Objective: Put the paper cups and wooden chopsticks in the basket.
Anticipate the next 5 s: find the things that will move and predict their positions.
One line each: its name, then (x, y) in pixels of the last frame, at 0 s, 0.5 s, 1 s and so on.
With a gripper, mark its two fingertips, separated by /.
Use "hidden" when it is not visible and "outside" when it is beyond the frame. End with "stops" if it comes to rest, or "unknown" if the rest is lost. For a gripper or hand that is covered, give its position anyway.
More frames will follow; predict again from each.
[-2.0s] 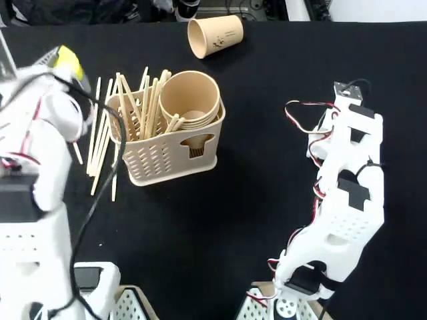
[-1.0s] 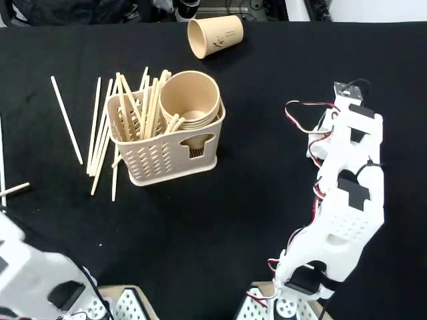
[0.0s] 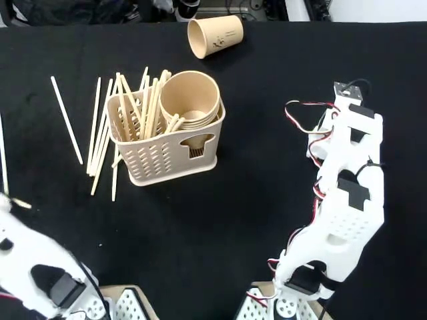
wooden chopstick: (3, 195) (4, 179) (4, 171) (4, 168) (3, 167) (2, 167) (1, 170) (1, 170) (2, 164) (12, 125) (55, 71)
wooden chopstick: (3, 155) (3, 158) (4, 160) (6, 159) (5, 159) (3, 159) (3, 158) (12, 156) (16, 153) stops
left gripper: outside (0, 157)/(5, 145) (0, 157)/(5, 145) (0, 153)/(8, 142) (0, 151)/(9, 141) (0, 153)/(7, 143) outside (0, 157)/(7, 143) (0, 151)/(4, 145) (5, 113)/(9, 111) (46, 53)/(52, 51)

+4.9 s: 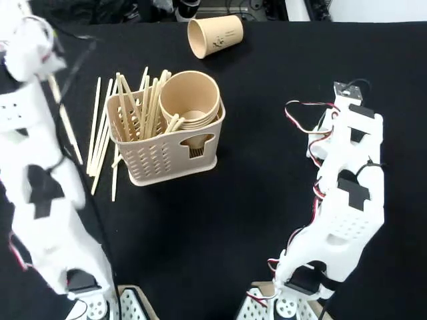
wooden chopstick: (47, 70) (89, 77) (57, 95) (108, 107) (128, 113) stops
wooden chopstick: (17, 153) hidden (17, 153) (17, 153) (17, 153) (17, 153) (15, 152) (8, 150) (40, 97) (65, 76) (116, 90)
left gripper: (37, 53)/(43, 51) (83, 53)/(89, 51) (49, 91)/(59, 89) (84, 87)/(111, 85) (56, 106)/(77, 102) (0, 136)/(8, 128) (0, 146)/(16, 138) (1, 132)/(4, 130) (15, 89)/(19, 87) (51, 57)/(59, 55) (109, 83)/(117, 82)

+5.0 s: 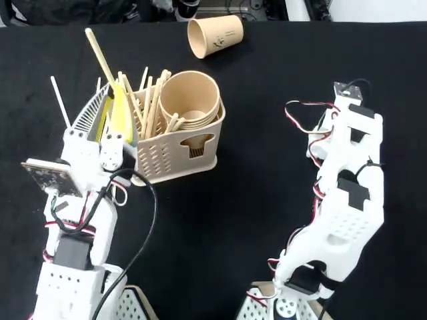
wooden chopstick: (116, 90) (139, 119) (144, 119) stops
wooden chopstick: (67, 120) (67, 120) (67, 120) (64, 121) (62, 121) (61, 122) (59, 122) (49, 115) (30, 94) (38, 75) (81, 74)
left gripper: (109, 83)/(117, 82) (109, 89)/(147, 87) (10, 80)/(39, 73) (31, 102)/(54, 96) (48, 120)/(65, 115) (49, 118)/(62, 114) (51, 117)/(59, 114) (43, 109)/(49, 106) (22, 86)/(28, 83) (31, 69)/(38, 66) (79, 79)/(89, 77)

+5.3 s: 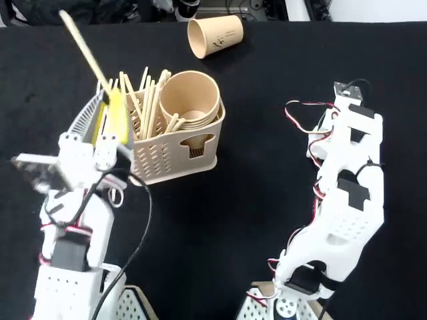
wooden chopstick: (103, 81) (141, 116) (141, 116) (141, 116) (141, 116) (141, 116) (141, 116) (141, 116) (141, 116) (135, 115) (135, 115)
wooden chopstick: (94, 125) (94, 125) (94, 125) (94, 125) (79, 120) (55, 107) (49, 96) (64, 95) (91, 99) (131, 113) (131, 113)
left gripper: (103, 90)/(115, 88) (92, 93)/(118, 88) (41, 95)/(68, 83) (71, 111)/(92, 107) (70, 114)/(82, 111) (49, 99)/(55, 97) (39, 83)/(45, 81) (55, 84)/(63, 82) (87, 97)/(95, 95) (86, 105)/(120, 95) (52, 87)/(84, 82)

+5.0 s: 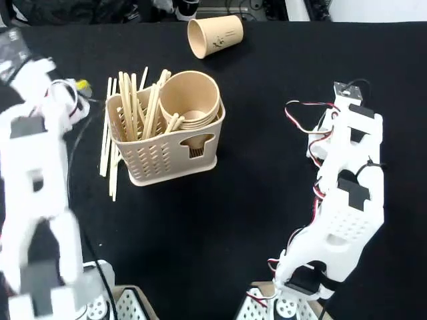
wooden chopstick: (105, 126) (105, 126) hidden hidden (77, 123) (110, 133) (127, 129) stops
wooden chopstick: (109, 127) (109, 127) hidden hidden (92, 127) (92, 127) (92, 127) (92, 127) (89, 127) hidden hidden
wooden chopstick: (113, 146) (113, 146) hidden hidden (97, 145) (102, 143) stops
wooden chopstick: (117, 151) (117, 151) hidden hidden (82, 152) (95, 151) (95, 150) (95, 150) (91, 150) hidden hidden
left gripper: (52, 87)/(84, 82) (85, 110)/(107, 108) (88, 116)/(101, 115) (73, 102)/(80, 100) (59, 82)/(65, 80) (58, 67)/(64, 65) (53, 84)/(61, 83) (72, 97)/(93, 93) (79, 119)/(95, 115) (79, 120)/(87, 118) (71, 106)/(79, 105)

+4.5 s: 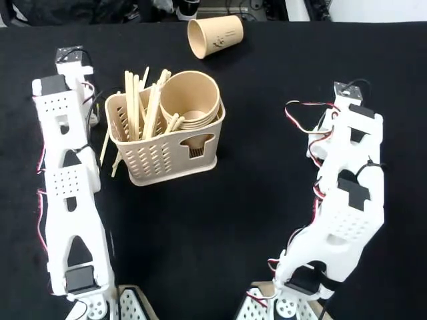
wooden chopstick: hidden hidden hidden (69, 130) (69, 130) (69, 130) (64, 127) (56, 116) (49, 92) (101, 89) (127, 102)
left gripper: (79, 120)/(87, 118) (71, 106)/(79, 105) (63, 93)/(72, 91) (59, 93)/(69, 91) (61, 113)/(73, 110) (64, 125)/(74, 122) (60, 118)/(66, 116) (53, 105)/(60, 103) (57, 99)/(68, 96) (103, 100)/(113, 98) (85, 106)/(100, 103)

